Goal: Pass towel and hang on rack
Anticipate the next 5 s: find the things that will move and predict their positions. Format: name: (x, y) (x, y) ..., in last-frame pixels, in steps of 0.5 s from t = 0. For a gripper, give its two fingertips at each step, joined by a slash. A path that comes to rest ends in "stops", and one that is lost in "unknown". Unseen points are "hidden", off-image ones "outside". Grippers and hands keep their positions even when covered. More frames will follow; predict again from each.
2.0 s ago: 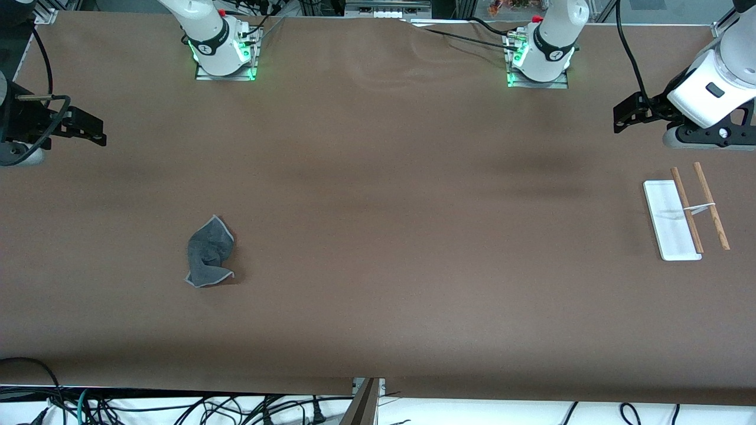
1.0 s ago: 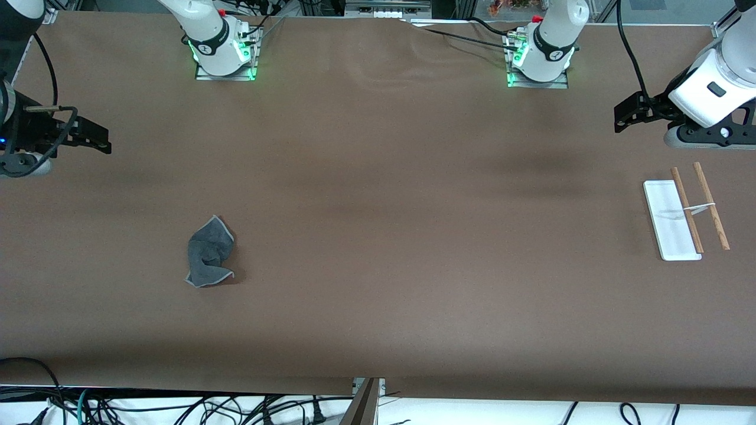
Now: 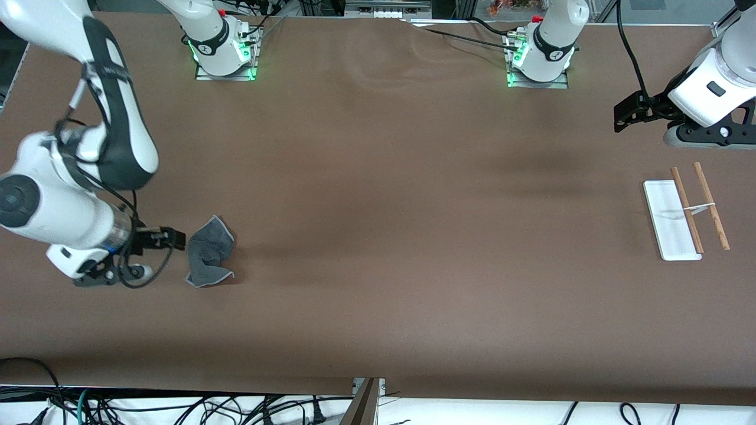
robot's right gripper: (141, 250)/(180, 246) (166, 287)/(202, 283) (180, 296)/(214, 292) (185, 293)/(217, 289) (179, 281)/(210, 278) (168, 276)/(201, 274) (169, 288)/(201, 285) (173, 290)/(206, 288) (170, 291)/(201, 289) (173, 283)/(201, 281) (189, 275)/(192, 275)

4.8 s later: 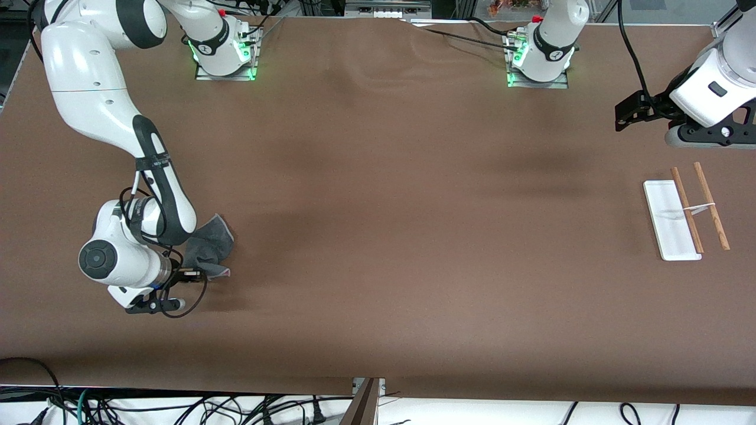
gray and red towel: (208, 249) (207, 248) (228, 264) (286, 237) (345, 208) (391, 181) (405, 169) (408, 166) (406, 168) (409, 170) (429, 176)
robot's left gripper: (618, 126)/(667, 127) (619, 126)/(668, 127) (619, 126)/(668, 127) (619, 126)/(668, 127) (581, 121)/(622, 128) (527, 130)/(553, 153) (478, 143)/(489, 177) (440, 142)/(442, 179) (433, 151)/(433, 166) (432, 158)/(432, 159) (433, 159)/(434, 160)
robot's right gripper: (184, 278)/(195, 278) (187, 270)/(188, 270) (216, 259)/(217, 258) (290, 219)/(291, 218) (349, 191)/(350, 190) (397, 165)/(398, 164) (416, 150)/(417, 149) (417, 149)/(418, 148) (418, 149)/(418, 148) (418, 149)/(418, 148) (408, 158)/(423, 142)

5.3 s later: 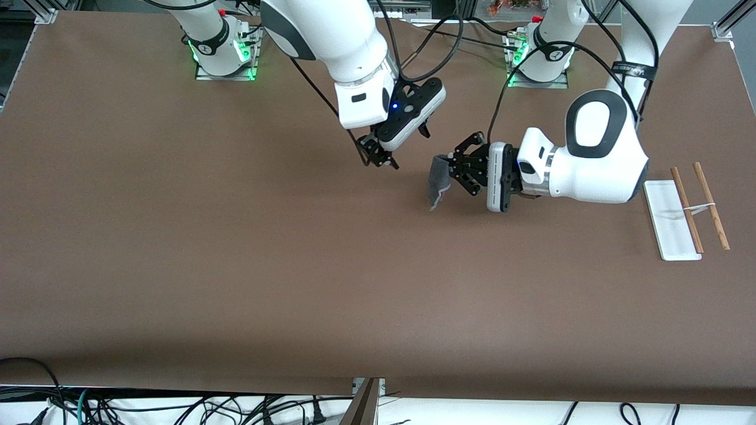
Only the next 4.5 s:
gray and red towel: (439, 179) (492, 209) (612, 224) (676, 219) (701, 207) (707, 206) (711, 205) (719, 207) (708, 207) (708, 207)
robot's left gripper: (438, 160)/(438, 161) (520, 179)/(520, 180) (643, 204)/(643, 205) (718, 195)/(718, 196) (755, 181)/outside outside (746, 198)/(754, 205) (745, 191)/outside (744, 193)/outside (754, 183)/outside
robot's right gripper: (396, 165)/(423, 138) (319, 194)/(357, 168) (211, 211)/(258, 194) (97, 204)/(147, 201) (56, 159)/(109, 160) (49, 155)/(101, 152) stops

